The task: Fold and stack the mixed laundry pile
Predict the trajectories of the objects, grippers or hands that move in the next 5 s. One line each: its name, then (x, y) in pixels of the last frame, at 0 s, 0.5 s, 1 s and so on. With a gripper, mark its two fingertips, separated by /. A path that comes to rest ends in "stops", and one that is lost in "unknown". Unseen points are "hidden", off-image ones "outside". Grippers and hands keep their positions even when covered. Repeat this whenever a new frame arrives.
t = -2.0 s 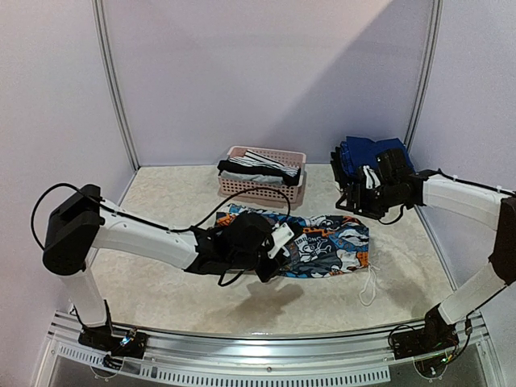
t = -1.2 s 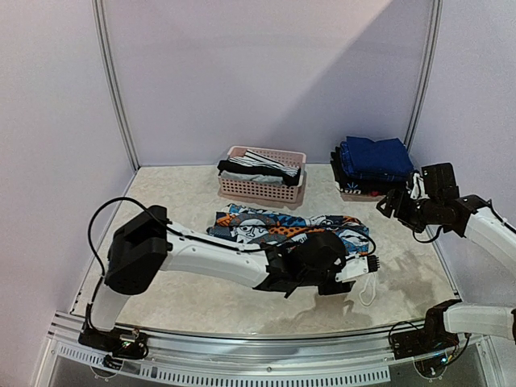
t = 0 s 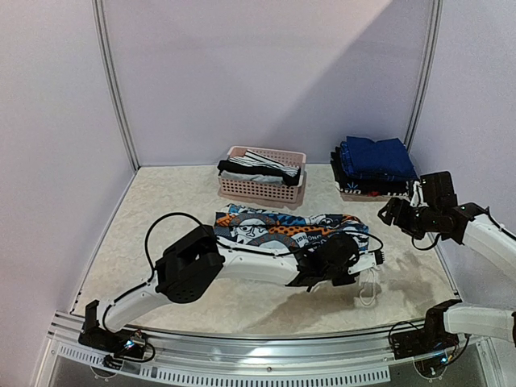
blue and orange patterned shorts: (289, 243) (288, 242) (278, 239) (276, 240) (277, 240) (277, 241) (278, 241) (287, 243) (295, 243) (304, 242) (312, 239)
robot's left gripper: (356, 258)/(357, 265) (354, 264)/(354, 265) (344, 260)/(345, 261) (343, 259)/(344, 259) (344, 259)/(344, 259) (341, 264)/(342, 264) (330, 251)/(337, 263) (307, 231)/(315, 239) (289, 230)/(297, 237) (287, 243)/(294, 248) (295, 253)/(300, 258)
robot's right gripper: (379, 213)/(399, 224) (369, 219)/(391, 232) (355, 238)/(373, 251) (348, 245)/(361, 259) (345, 245)/(352, 255) (346, 247)/(348, 250) (350, 244)/(351, 245) (362, 238)/(363, 239) (368, 224)/(369, 225) (372, 214)/(373, 215) (369, 199)/(370, 199)

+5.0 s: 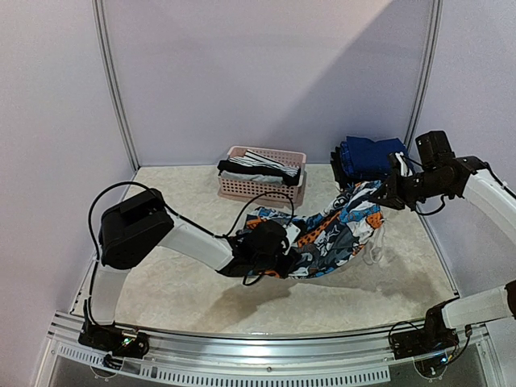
blue and orange patterned shorts: (312, 239) (307, 239) (296, 241) (292, 243) (290, 244) (288, 244) (283, 245) (279, 247) stops
robot's left gripper: (294, 253)/(300, 257) (305, 257)/(310, 261) (297, 261)/(302, 266) (264, 244)/(271, 249) (228, 247)/(236, 251) (233, 250)/(240, 253) (239, 249)/(246, 252) (241, 248)/(248, 251) (238, 250)/(245, 253) (215, 239)/(223, 242) (254, 219)/(261, 223)
robot's right gripper: (370, 199)/(371, 200) (344, 187)/(346, 188) (325, 188)/(327, 189) (318, 193)/(320, 193) (304, 198)/(306, 198) (293, 201)/(295, 201) (272, 209)/(273, 210) (256, 221)/(257, 221) (244, 228)/(252, 233) (246, 227)/(259, 231) (285, 217)/(300, 220)

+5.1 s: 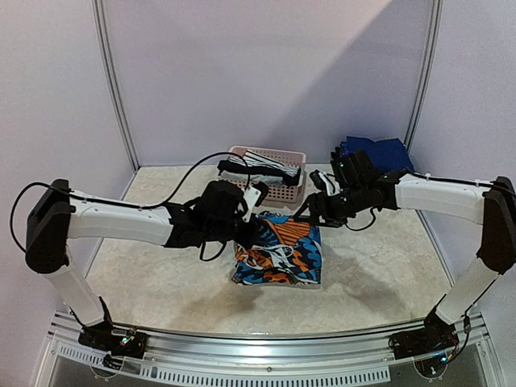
robot's left gripper: (259, 224)/(267, 229) (257, 259)/(262, 264) (255, 263)/(260, 268) (290, 242)/(302, 260) (300, 253)/(311, 275) (314, 267)/(320, 286) (309, 273)/(312, 284) (310, 279)/(310, 279) (311, 281)/(311, 281) (307, 278)/(307, 278) (309, 270)/(309, 270)
robot's right gripper: (294, 219)/(309, 223) (318, 212)/(333, 219) (319, 218)/(335, 225) (334, 225)/(352, 234) (351, 222)/(369, 235) (351, 223)/(370, 236) (349, 224)/(367, 237) (339, 226)/(354, 241) (317, 239)/(331, 254) (303, 239)/(316, 253) (304, 244)/(318, 258)

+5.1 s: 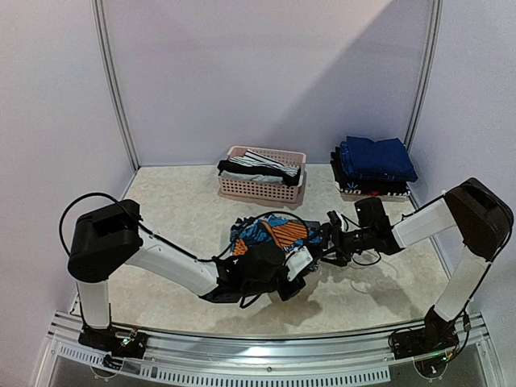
blue and orange patterned shorts: (273, 252) (271, 254) (268, 259) (270, 259) (288, 254) (312, 236) (330, 215) (332, 197) (333, 183) (332, 173) (335, 156)
robot's left gripper: (309, 269)/(309, 269) (311, 269)/(311, 269) (315, 271)/(315, 271) (314, 270)/(318, 278) (298, 269)/(312, 298) (284, 265)/(302, 296) (280, 265)/(298, 295) (273, 269)/(292, 297) (276, 268)/(295, 295) (281, 269)/(299, 296) (283, 269)/(301, 297)
robot's right gripper: (304, 244)/(318, 258) (299, 241)/(305, 256) (294, 241)/(298, 252) (296, 249)/(297, 251) (311, 246)/(311, 246) (336, 223)/(337, 223) (350, 185)/(350, 185) (339, 172)/(340, 172) (333, 156)/(334, 156) (329, 149)/(330, 149) (336, 134)/(336, 134)

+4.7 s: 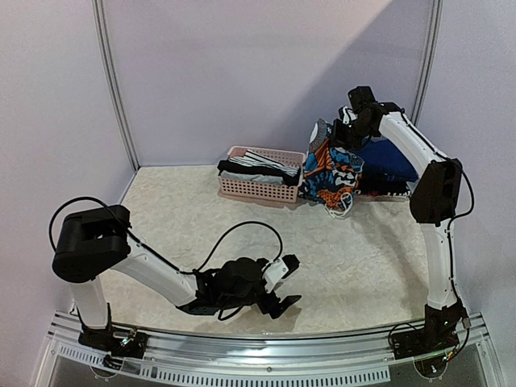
blue and orange patterned shorts: (331, 168) (339, 146) (354, 133) (370, 136) (371, 138) (373, 141) (374, 144) (374, 148) (374, 148) (374, 148) (375, 143)
robot's right gripper: (329, 144)/(330, 144) (344, 121)/(345, 121) (368, 109)/(368, 109) (389, 119)/(389, 119) (390, 126)/(390, 126) (396, 134)/(400, 135) (395, 124)/(414, 128) (393, 130)/(413, 140) (403, 133)/(419, 149) (406, 130)/(416, 146) (406, 133)/(407, 136)

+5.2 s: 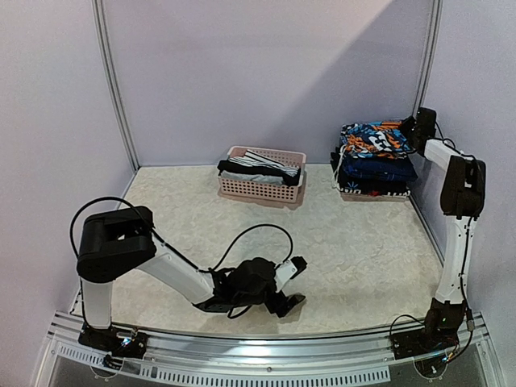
robot's left gripper: (286, 273)/(303, 297) (291, 271)/(308, 294) (289, 272)/(306, 295) (284, 274)/(301, 297) (281, 275)/(297, 298) (277, 267)/(295, 290) (263, 247)/(284, 269) (238, 221)/(264, 242) (211, 204)/(240, 223) (170, 195)/(203, 207) (138, 204)/(171, 209)
robot's right gripper: (406, 125)/(406, 126) (405, 126)/(407, 127) (403, 143)/(410, 149) (407, 138)/(417, 150) (406, 141)/(417, 154) (388, 141)/(402, 153) (375, 144)/(391, 155) (388, 147)/(407, 160) (400, 161)/(420, 175) (402, 179)/(423, 193) (400, 202)/(422, 215)

